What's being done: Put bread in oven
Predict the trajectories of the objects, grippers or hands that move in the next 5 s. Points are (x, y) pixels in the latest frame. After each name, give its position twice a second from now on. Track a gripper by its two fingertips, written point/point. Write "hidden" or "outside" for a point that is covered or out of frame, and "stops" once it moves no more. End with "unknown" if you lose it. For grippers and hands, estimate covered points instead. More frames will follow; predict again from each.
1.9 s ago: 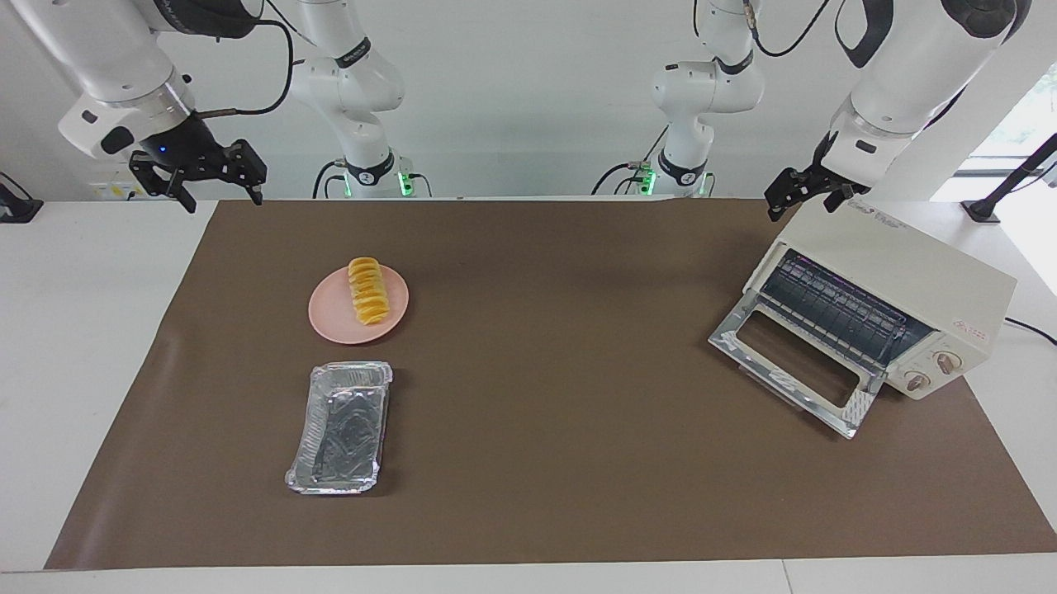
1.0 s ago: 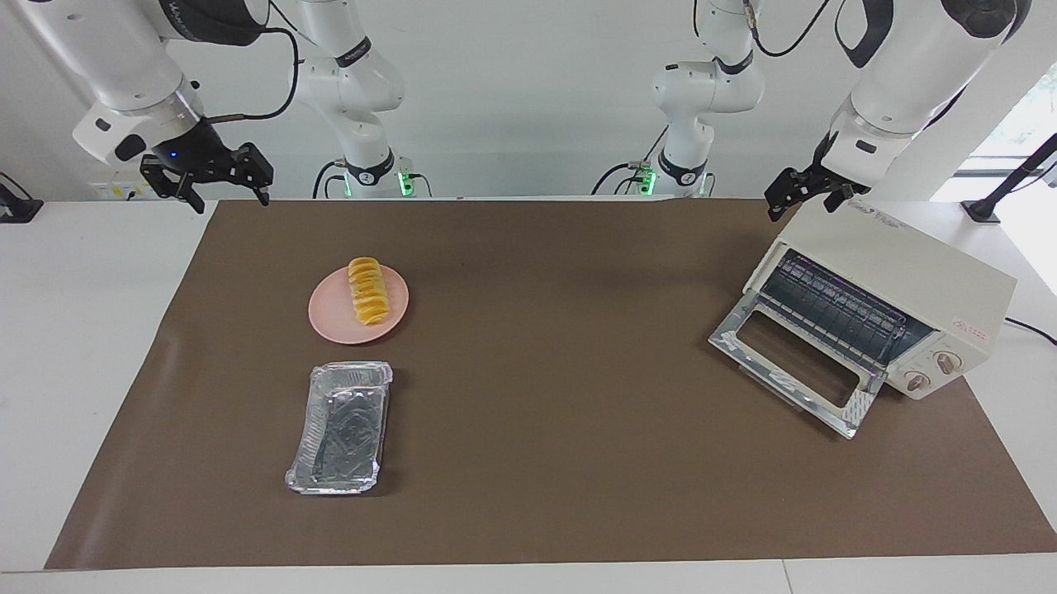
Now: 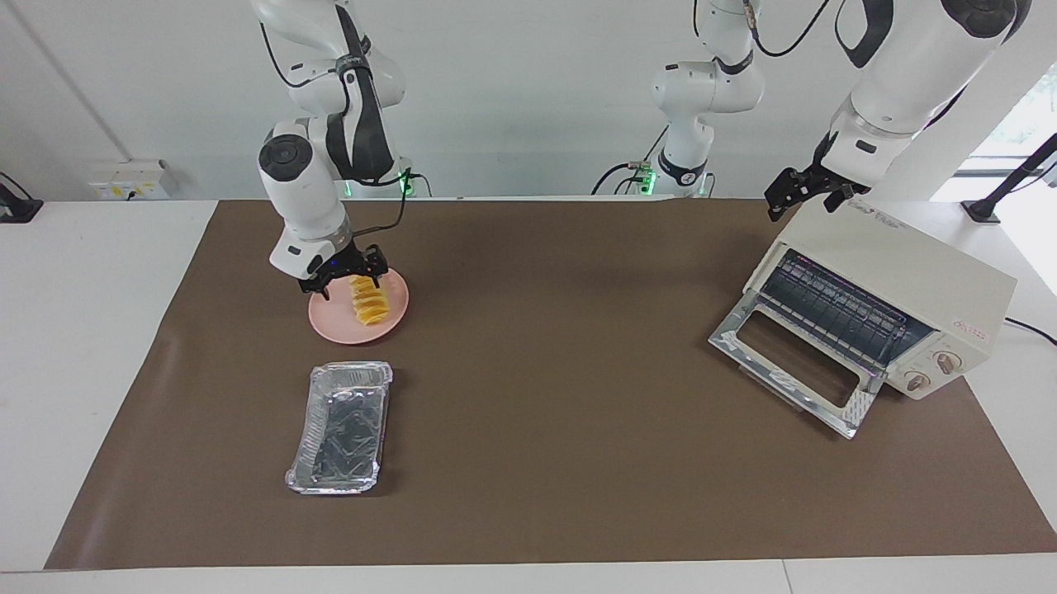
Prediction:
ridged golden bread: (368, 290) (368, 290) (368, 290) (368, 290) (363, 286) (340, 303) (336, 360) (342, 406) (349, 428) (355, 432) (357, 434)
robot's right gripper: (329, 296)/(374, 285) (344, 301)/(386, 288) (352, 303)/(382, 293) (364, 301)/(372, 299) (360, 293)/(365, 292) (335, 308)/(340, 306) (330, 377)/(336, 375) (339, 431)/(345, 430) (341, 435)/(348, 434) (312, 431)/(359, 427) (274, 430)/(329, 421)

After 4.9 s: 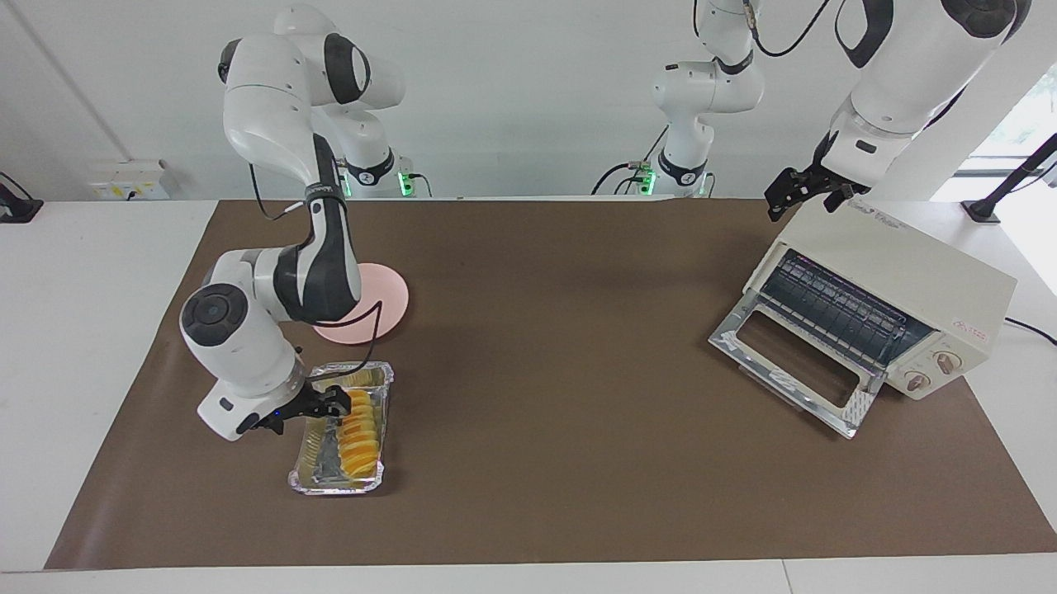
ridged golden bread: (357, 434) (357, 434) (355, 432) (353, 423) (386, 392) (486, 363) (565, 349) (583, 346) stops
aluminium foil tray: (344, 429) (344, 429) (342, 428) (342, 419) (379, 388) (481, 359) (562, 345) (580, 341) stops
robot's right gripper: (283, 429)/(337, 421) (275, 439)/(328, 430) (296, 437)/(315, 433) (307, 434)/(308, 434) (331, 397)/(331, 397) (450, 355)/(451, 355) (540, 348)/(541, 348) (546, 344)/(546, 344) (528, 344)/(555, 342) (469, 338)/(516, 341) (330, 353)/(382, 351)

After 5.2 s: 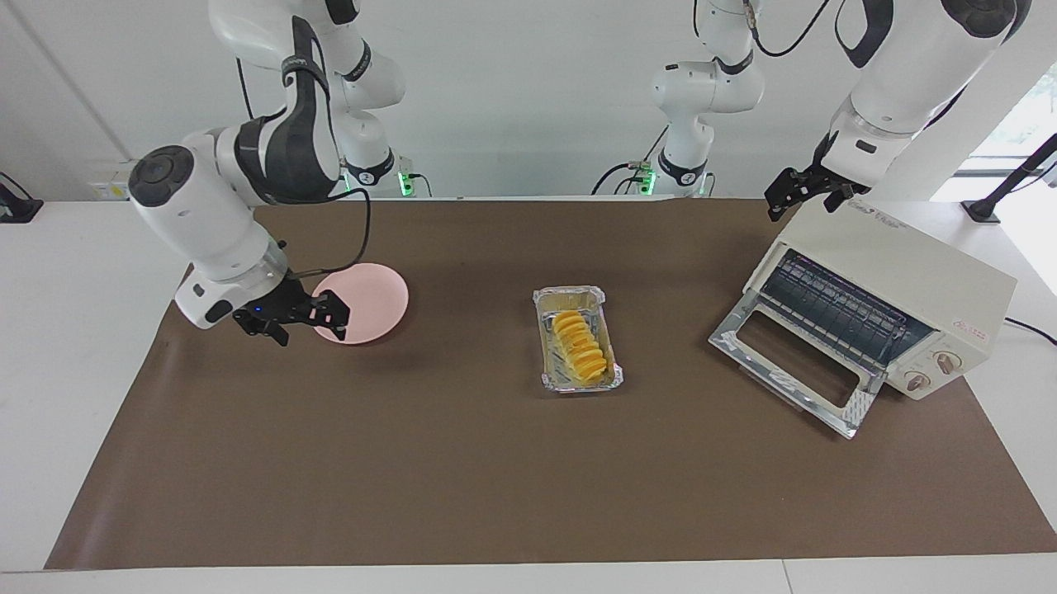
ridged golden bread: (580, 345) (580, 345) (580, 345) (580, 345) (580, 345) (580, 345) (585, 344) (604, 338) (744, 348) (818, 338) (826, 317)
aluminium foil tray: (576, 340) (576, 340) (576, 340) (576, 340) (576, 340) (576, 340) (582, 338) (603, 332) (739, 345) (819, 336) (827, 318)
robot's left gripper: (777, 216)/(829, 207) (763, 215)/(817, 208) (663, 252)/(720, 252) (600, 308)/(654, 307) (543, 336)/(592, 332) (521, 344)/(563, 340) (538, 341)/(545, 341) (568, 334)/(569, 333) (700, 357)/(701, 357) (789, 353)/(789, 352) (802, 329)/(803, 328)
robot's right gripper: (289, 341)/(342, 336) (229, 289)/(287, 279) (204, 238)/(265, 230) (183, 222)/(246, 215) (188, 221)/(250, 214) (187, 211)/(249, 204) (187, 203)/(248, 196) stops

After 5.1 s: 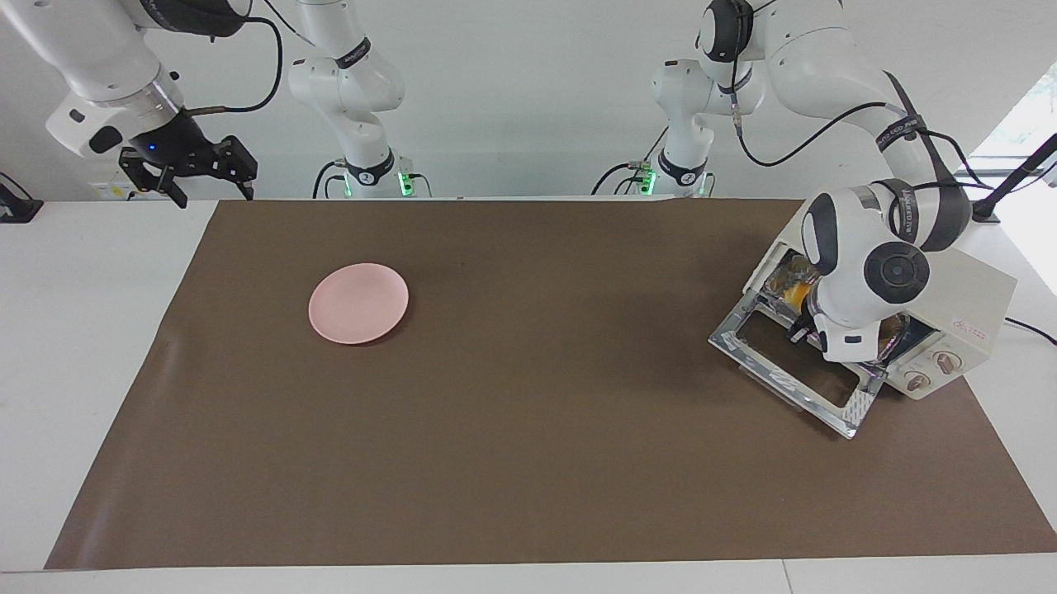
robot's left gripper: (804, 325)/(804, 324) (809, 320)/(814, 314) (817, 358)/(846, 326) (827, 348)/(866, 322) (813, 281)/(866, 273) (808, 256)/(861, 256) (794, 233)/(848, 234) (792, 221)/(846, 222) (782, 221)/(837, 224) (779, 221)/(834, 223) (788, 212)/(844, 214)

